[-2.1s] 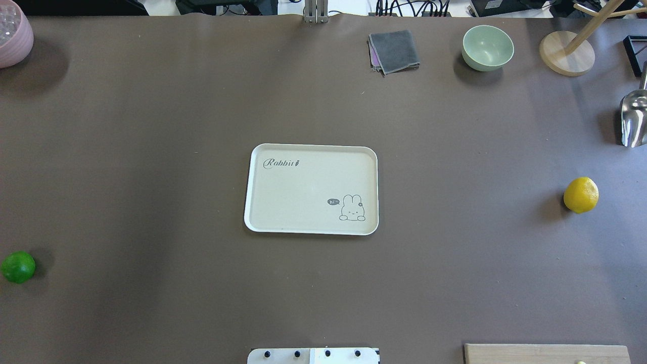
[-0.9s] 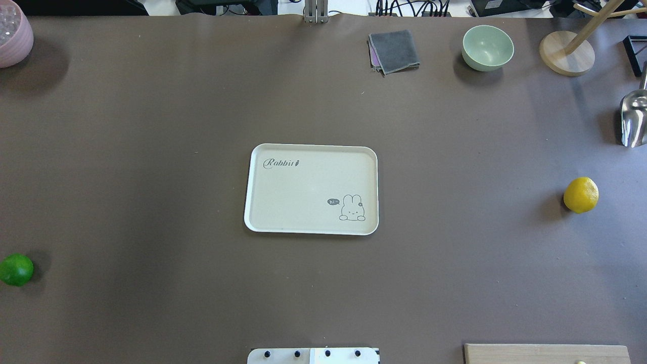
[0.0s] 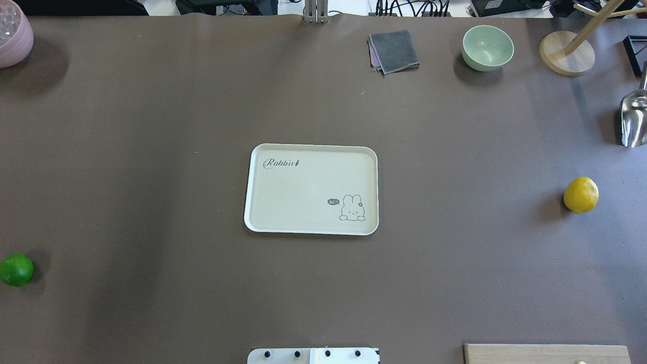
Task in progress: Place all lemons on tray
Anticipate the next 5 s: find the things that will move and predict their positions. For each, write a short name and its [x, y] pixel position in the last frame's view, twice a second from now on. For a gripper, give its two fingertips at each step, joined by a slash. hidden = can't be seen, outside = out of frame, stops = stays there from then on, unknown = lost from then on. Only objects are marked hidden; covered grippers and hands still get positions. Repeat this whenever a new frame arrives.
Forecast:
green lime: [16, 270] [16, 270] [16, 270] [16, 270] [16, 270] [16, 270] [15, 270] [17, 268] [54, 250] [130, 208] [218, 168]
robot's left gripper: outside outside outside outside/[19, 244] outside/[27, 256] [3, 263]/[34, 265] [8, 269]/[37, 273] [22, 269]/[37, 271] [58, 252]/[71, 254] [130, 212]/[142, 212] [219, 168]/[233, 164]

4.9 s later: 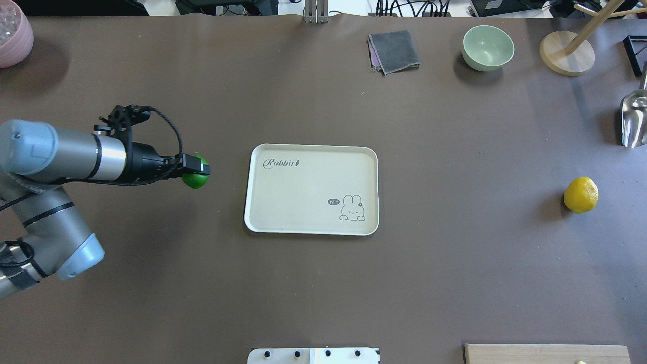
green lime: [195, 172] [255, 167] [288, 174] [285, 179] [279, 182] stops
yellow lemon: [581, 195] [581, 195] [581, 195] [581, 195] [581, 195] [581, 195] [581, 195] [581, 195] [580, 195] [551, 185] [490, 161]
robot's left gripper: [197, 176]/[211, 172] [264, 166]/[280, 162] [284, 174]/[304, 169] [259, 151]/[294, 143] [139, 122]/[178, 124] [90, 122]/[127, 128] [91, 120]/[127, 128] [93, 119]/[129, 127] stops
robot's right gripper: outside outside outside outside outside outside [610, 168]/outside [582, 174]/[619, 184] [577, 186]/[613, 195] [570, 181]/[595, 188] [488, 151]/[513, 158]

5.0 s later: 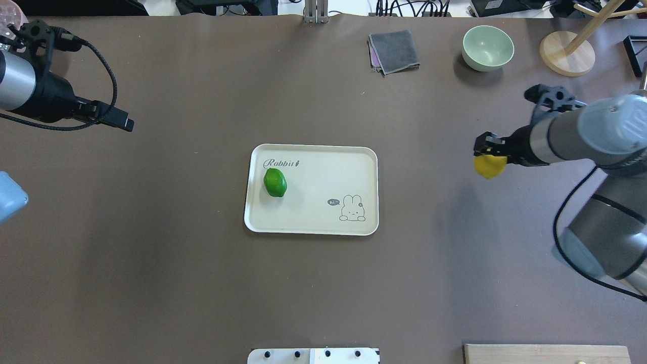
yellow lemon: [490, 161] [399, 172] [337, 178] [352, 177] [367, 176] stops
robot's left gripper: [97, 120]/[133, 126] [100, 119]/[135, 125] [101, 119]/[136, 124] [99, 120]/[134, 126] [72, 111]/[108, 118] outside outside outside outside outside outside
robot's right gripper: [488, 151]/[513, 158] [386, 164]/[412, 170] [331, 168]/[356, 175] [335, 147]/[374, 156] [419, 104]/[466, 105] [600, 77]/outside outside outside outside outside outside

